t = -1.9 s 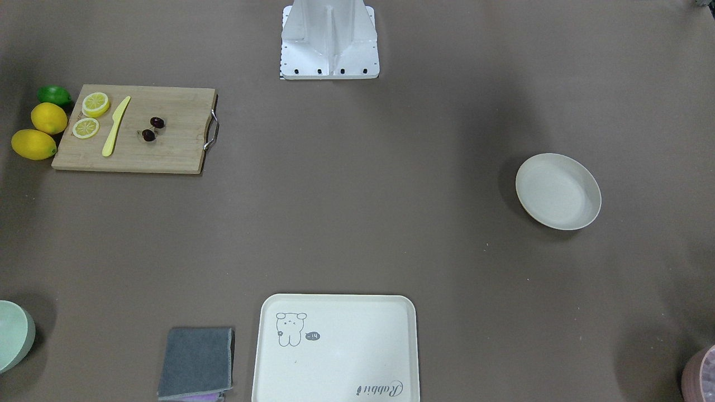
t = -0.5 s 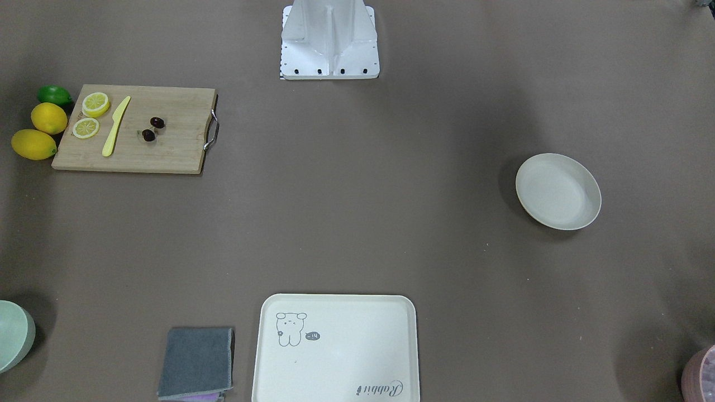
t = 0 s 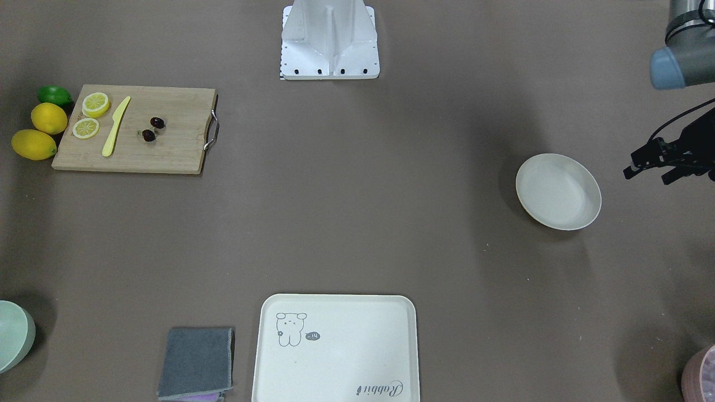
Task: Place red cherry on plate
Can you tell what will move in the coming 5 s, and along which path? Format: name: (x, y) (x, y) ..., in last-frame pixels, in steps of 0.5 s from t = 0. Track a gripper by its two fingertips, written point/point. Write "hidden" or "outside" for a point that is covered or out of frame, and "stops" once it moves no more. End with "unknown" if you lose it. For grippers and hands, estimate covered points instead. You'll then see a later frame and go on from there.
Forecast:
round white plate: (559, 192) (557, 195) (554, 197) (549, 199) (535, 198) (470, 203) (385, 207) (337, 207) (329, 209) stops
robot's left gripper: (663, 181)/(626, 176) (622, 201)/(590, 196) (603, 202)/(580, 199) (587, 201)/(586, 201) (576, 197)/(574, 197) (534, 201)/(532, 201) (423, 203)/(422, 203) (373, 197)/(371, 197) (373, 197)/(364, 198) (423, 197)/(388, 198) (571, 196)/(537, 192)

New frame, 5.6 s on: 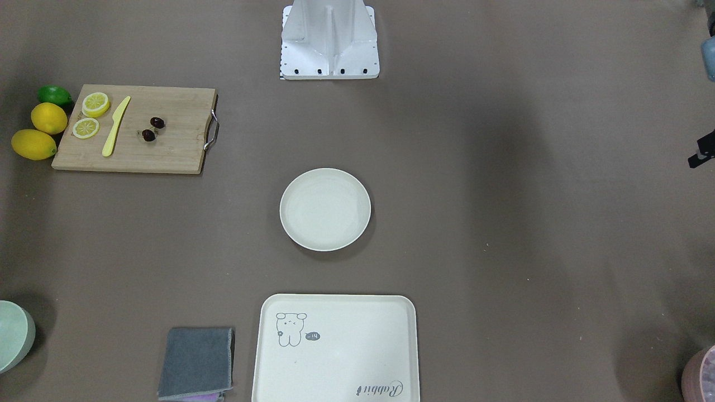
pair of dark red cherries: (152, 130) (152, 130) (152, 130) (152, 130) (152, 130) hidden hidden hidden (152, 130) (155, 132) (165, 140)
robot's left gripper: outside/(689, 165) outside outside outside/(714, 129) outside/(714, 129) outside/(714, 129) outside/(714, 131) outside/(713, 134) stops
robot's right gripper: outside outside outside (57, 169)/(8, 172) (107, 173)/(63, 171) (135, 155)/(96, 147) (170, 142)/(133, 134) (173, 140)/(137, 132) (169, 140)/(134, 132) (162, 140)/(152, 138) (172, 147)/(162, 145)

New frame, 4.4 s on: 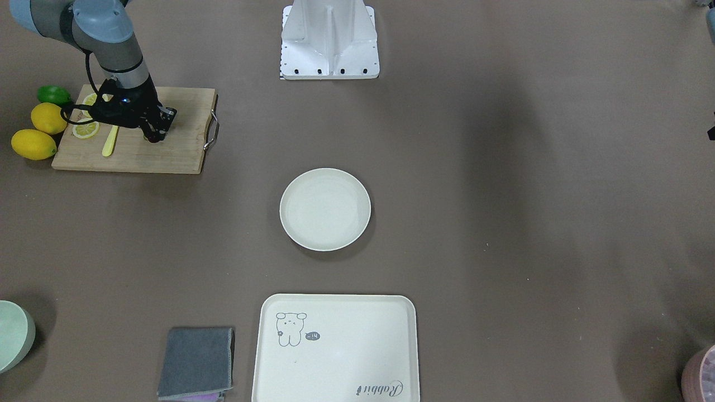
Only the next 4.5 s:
pair of dark red cherries: (152, 130) (163, 138) (196, 154) (244, 175) (292, 196) (311, 208) (313, 215) (316, 221) stops
robot's right gripper: (164, 140)/(147, 137) (167, 144)/(157, 142) (204, 142)/(193, 140) (273, 150)/(262, 148) (312, 197)/(302, 195) (317, 214)/(308, 212) (318, 213)/(283, 208) (191, 203)/(145, 202) (37, 181)/outside outside

